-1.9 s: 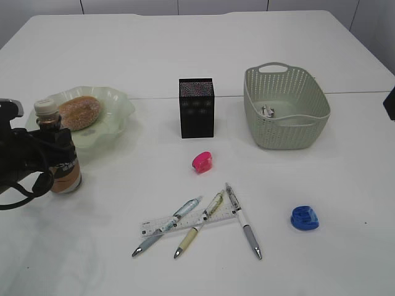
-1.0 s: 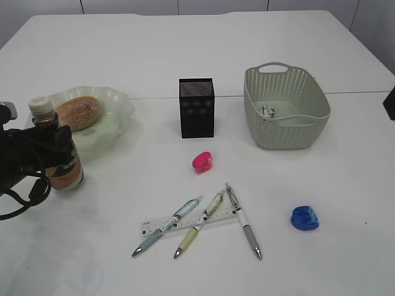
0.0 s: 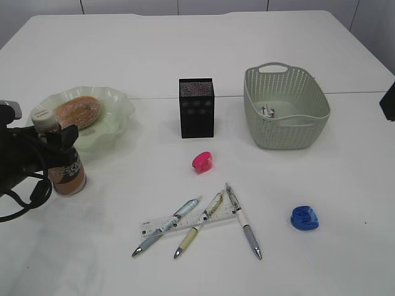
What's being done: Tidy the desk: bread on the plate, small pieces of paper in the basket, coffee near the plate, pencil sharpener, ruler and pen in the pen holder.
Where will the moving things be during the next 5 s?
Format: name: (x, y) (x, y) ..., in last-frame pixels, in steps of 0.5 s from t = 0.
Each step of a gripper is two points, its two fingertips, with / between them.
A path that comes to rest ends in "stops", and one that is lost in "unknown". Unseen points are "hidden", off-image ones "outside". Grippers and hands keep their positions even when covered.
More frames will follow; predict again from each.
robot's left gripper: (55, 129)/(79, 132) (53, 121)/(78, 125) (37, 89)/(64, 94) outside/(21, 98) outside outside outside outside outside stops
robot's right gripper: (392, 111)/outside (392, 111)/outside (392, 111)/outside (390, 109)/outside (378, 107)/outside (342, 149)/(384, 149) (299, 189)/(335, 186) (291, 206)/(323, 200) (296, 224)/(326, 217) (290, 219)/(321, 214) (287, 220)/(317, 216)

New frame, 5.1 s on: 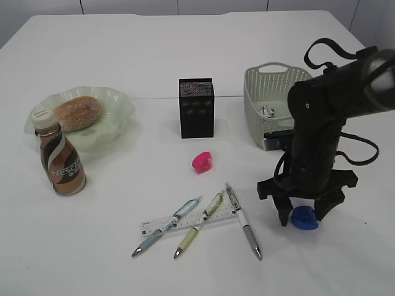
blue pencil sharpener: (304, 218) (303, 218) (297, 218) (267, 167) (225, 98) (206, 84) (197, 82) hidden hidden hidden hidden
robot's right gripper: (287, 221)/(317, 217) (284, 223)/(315, 219) (285, 220)/(305, 219) (255, 167)/(275, 166) (216, 98)/(234, 98) (196, 73)/(213, 74) (189, 71)/(204, 71) (189, 76)/(203, 75) (191, 80)/(206, 78) (190, 82)/(207, 80) (189, 62)/(207, 61)

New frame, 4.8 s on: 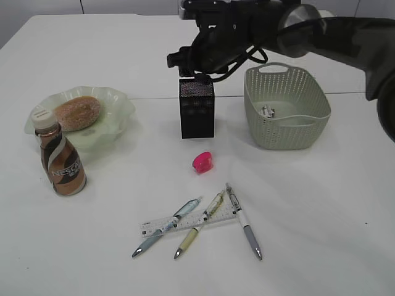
robot's left gripper: outside outside outside (27, 76)/(53, 91) (110, 95)/(128, 108) (174, 130)/(188, 144) (188, 142)/(202, 155) (196, 149)/(210, 162) (198, 153)/(212, 166) (198, 158)/(212, 170) (201, 161)/(210, 169)
robot's right gripper: (188, 71)/(206, 69) (196, 57)/(216, 56) (213, 50)/(235, 47) (237, 50)/(261, 46) (303, 50)/(333, 46) (388, 65)/outside (392, 65)/outside outside outside outside outside

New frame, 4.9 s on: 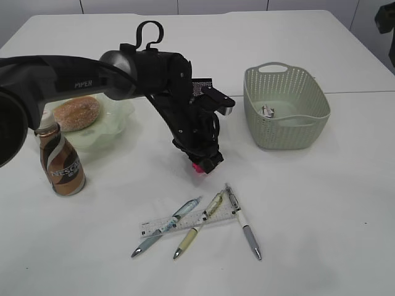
pink pencil sharpener: (201, 163) (201, 154) (201, 146) (200, 122) (199, 98) (198, 74) hidden hidden hidden hidden hidden
robot's left gripper: (201, 160)/(211, 169) (202, 164)/(207, 169) (202, 147)/(208, 151) (209, 109)/(217, 110) (206, 68)/(214, 70) (198, 71)/(205, 73) (199, 83)/(207, 84) (197, 82)/(208, 84) (192, 87)/(203, 89) (176, 72)/(190, 76) (202, 64)/(222, 73)

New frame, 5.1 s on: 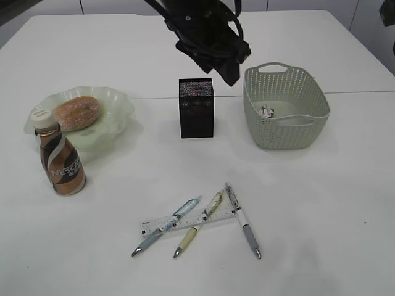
robot's left gripper: (211, 71)/(230, 81) (187, 119)/(203, 132) (181, 166)/(192, 183) (190, 179)/(202, 199) (202, 191)/(212, 215) (201, 199)/(209, 223) (201, 195)/(210, 219) (200, 200)/(209, 224) (200, 200)/(209, 224) (200, 201)/(208, 225) (201, 203)/(207, 222)

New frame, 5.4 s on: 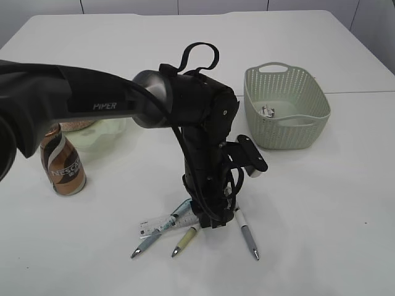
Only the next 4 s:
clear plastic ruler: (186, 220) (186, 219) (185, 219) (185, 219) (183, 213) (188, 174) (191, 120) (205, 67) (207, 49)
robot's left gripper: (201, 208)/(206, 223) (201, 208)/(206, 222) (199, 207)/(203, 221) (201, 210)/(206, 223) (200, 203)/(206, 217) (207, 159)/(218, 169) (197, 97)/(211, 102) (215, 37)/(228, 42) (210, 13)/(224, 17)

